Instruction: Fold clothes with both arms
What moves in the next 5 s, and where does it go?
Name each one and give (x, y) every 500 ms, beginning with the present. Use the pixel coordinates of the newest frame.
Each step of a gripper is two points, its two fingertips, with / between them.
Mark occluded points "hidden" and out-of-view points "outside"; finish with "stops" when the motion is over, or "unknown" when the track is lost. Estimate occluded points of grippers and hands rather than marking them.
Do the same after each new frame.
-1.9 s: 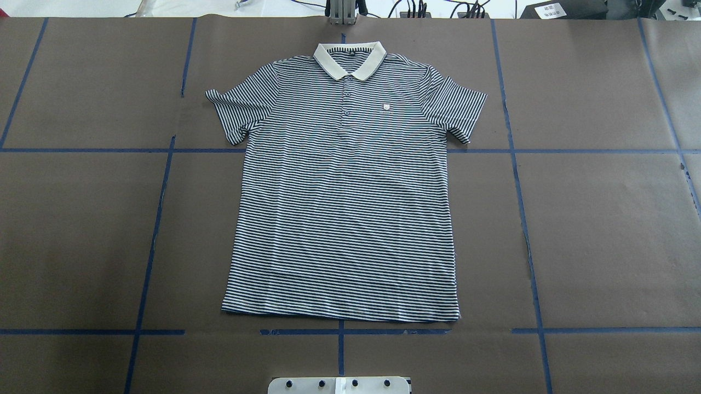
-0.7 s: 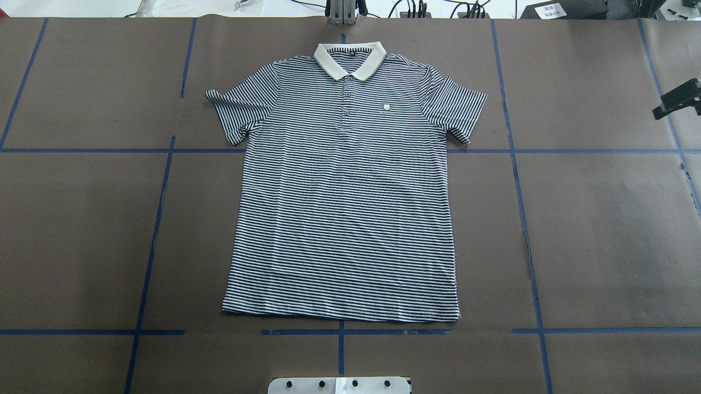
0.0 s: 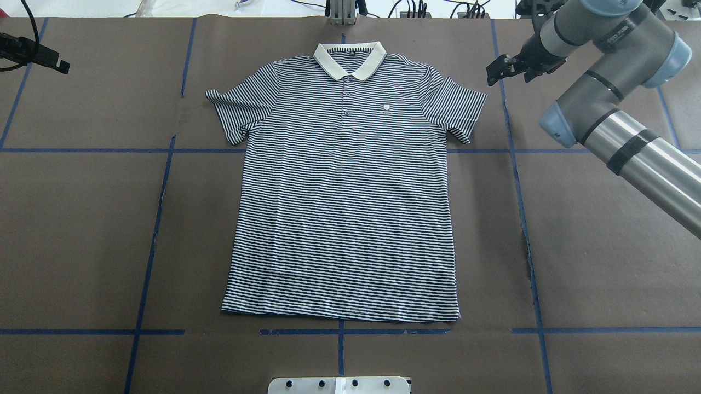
robot's left gripper: (25, 61)/(62, 70) (41, 55)/(78, 60) (42, 52)/(80, 57) (42, 52)/(80, 57) (42, 53)/(79, 58) (42, 53)/(80, 58) (43, 54)/(81, 59) (47, 54)/(84, 59) (51, 54)/(88, 59) (56, 48)/(93, 52) (58, 49)/(96, 53)
robot's right gripper: (493, 83)/(527, 79) (472, 92)/(504, 88) (468, 100)/(497, 96) (472, 101)/(488, 99) (467, 92)/(468, 92) (431, 87)/(432, 87) (391, 87)/(392, 87) (377, 88)/(392, 84) (384, 82)/(419, 77) (418, 93)/(453, 94) (411, 109)/(445, 109)

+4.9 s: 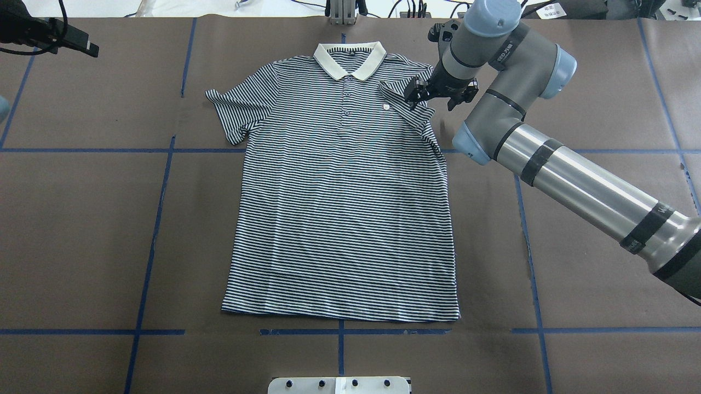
robot's right gripper: (413, 107)/(447, 107) (400, 117)/(435, 116) (378, 114)/(413, 114) (345, 131)/(381, 131) (347, 118)/(384, 118) (384, 96)/(420, 86) (397, 105)/(421, 97) (399, 113)/(417, 107) (400, 118)/(412, 113) (392, 128)/(404, 124) (381, 148)/(400, 143)

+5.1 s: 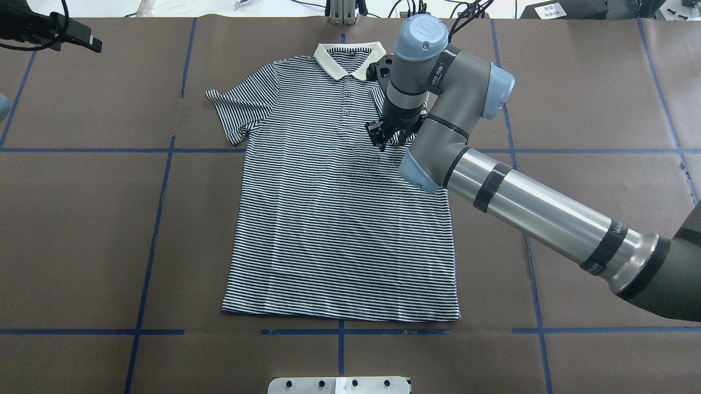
robot's left gripper: (61, 45)/(99, 47) (104, 61)/(142, 61) (168, 80)/(204, 78) (196, 92)/(231, 91) (204, 97)/(233, 97) (224, 95)/(230, 95) (259, 94)/(260, 93) (309, 95)/(310, 94) (303, 88)/(323, 79) (296, 91)/(329, 77) (294, 99)/(327, 87)
robot's right gripper: (380, 150)/(400, 144) (369, 132)/(406, 125) (394, 105)/(436, 103) (399, 102)/(443, 102) (400, 103)/(443, 102) (402, 104)/(445, 103) (408, 108)/(451, 107) (411, 109)/(454, 108) (412, 108)/(454, 107) (417, 112)/(459, 111) (418, 107)/(460, 107)

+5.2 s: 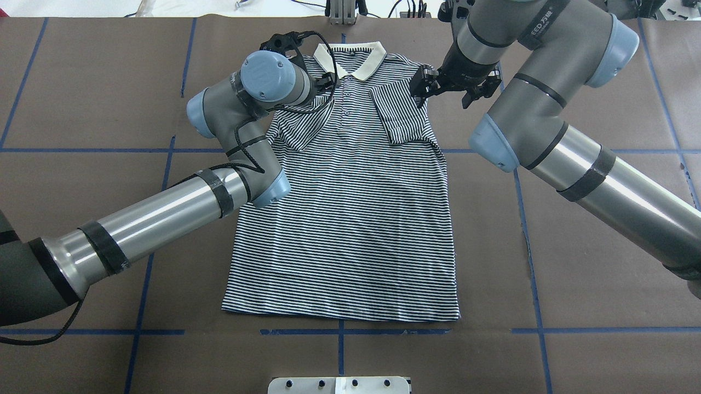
robot's left gripper: (300, 99)/(332, 88) (323, 100)/(355, 89) (335, 95)/(368, 83) (296, 95)/(330, 84) (215, 131)/(254, 128) (166, 149)/(211, 152) (178, 150)/(222, 154) (183, 150)/(227, 154) (184, 151)/(228, 155) (186, 151)/(230, 155) (204, 179)/(247, 174)
robot's right gripper: (420, 103)/(462, 104) (429, 92)/(471, 94) (436, 85)/(479, 88) (445, 112)/(489, 116) (433, 209)/(476, 217) (428, 276)/(470, 283) (432, 303)/(473, 310) (432, 306)/(472, 313) (439, 307)/(464, 312) (451, 307)/(452, 307) (450, 301)/(451, 301)

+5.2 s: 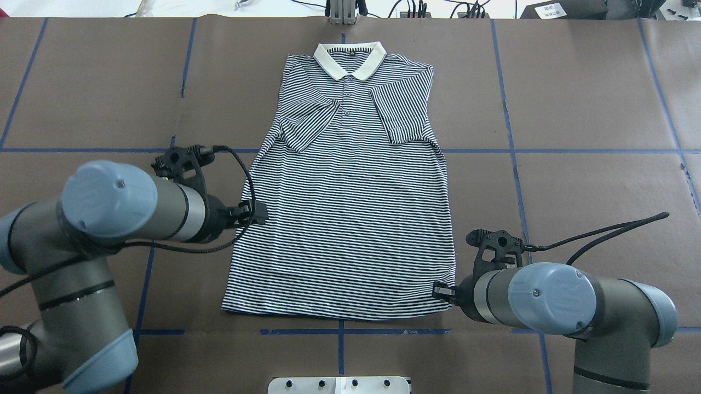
striped polo shirt: (345, 194) (345, 194) (345, 193) (345, 192) (345, 192) (345, 192) (345, 192) (346, 204) (345, 230) (342, 227) (342, 194)
robot's left gripper: (217, 221)/(259, 210) (214, 305)/(256, 288) (209, 315)/(248, 299) (211, 313)/(245, 299) (215, 311)/(243, 299) (227, 305)/(240, 300) (234, 298)/(235, 298) (232, 311)/(233, 311) (230, 381)/(231, 380) (230, 315)/(231, 314) (225, 196)/(226, 196)
robot's right gripper: (449, 297)/(450, 297) (447, 292)/(448, 292) (448, 287)/(448, 288) (448, 286)/(449, 286) (449, 284)/(450, 285) (450, 284)/(451, 285) (451, 285)/(452, 285) (461, 297)/(461, 297) (473, 330)/(473, 330) (464, 262)/(464, 262) (454, 162)/(455, 162)

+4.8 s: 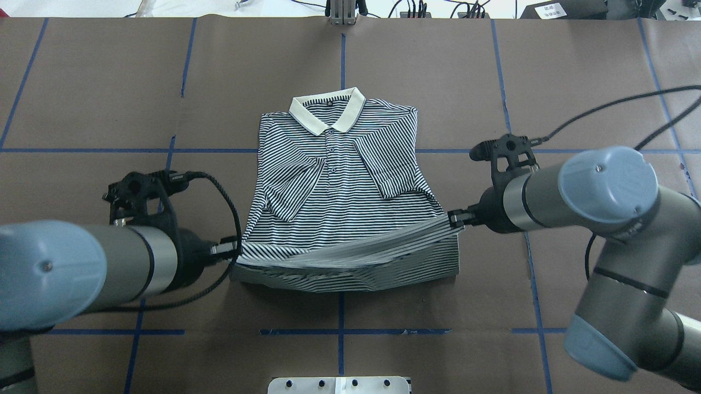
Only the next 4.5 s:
striped polo shirt: (343, 201) (341, 187) (339, 172) (337, 162) stops
robot's left gripper: (225, 243)/(226, 243) (230, 167)/(231, 167) (231, 125)/(232, 124) (230, 110)/(231, 110) (236, 106)/(237, 106) (231, 107)/(246, 102) (223, 111)/(260, 101) (230, 108)/(267, 97) stops
robot's right gripper: (456, 206)/(457, 206) (449, 129)/(449, 129) (429, 91)/(429, 91) (429, 86)/(430, 86) (428, 86)/(428, 86) (423, 89)/(431, 88) (417, 113)/(450, 110) (416, 174)/(453, 173) (414, 197)/(446, 194) (431, 198)/(437, 197)

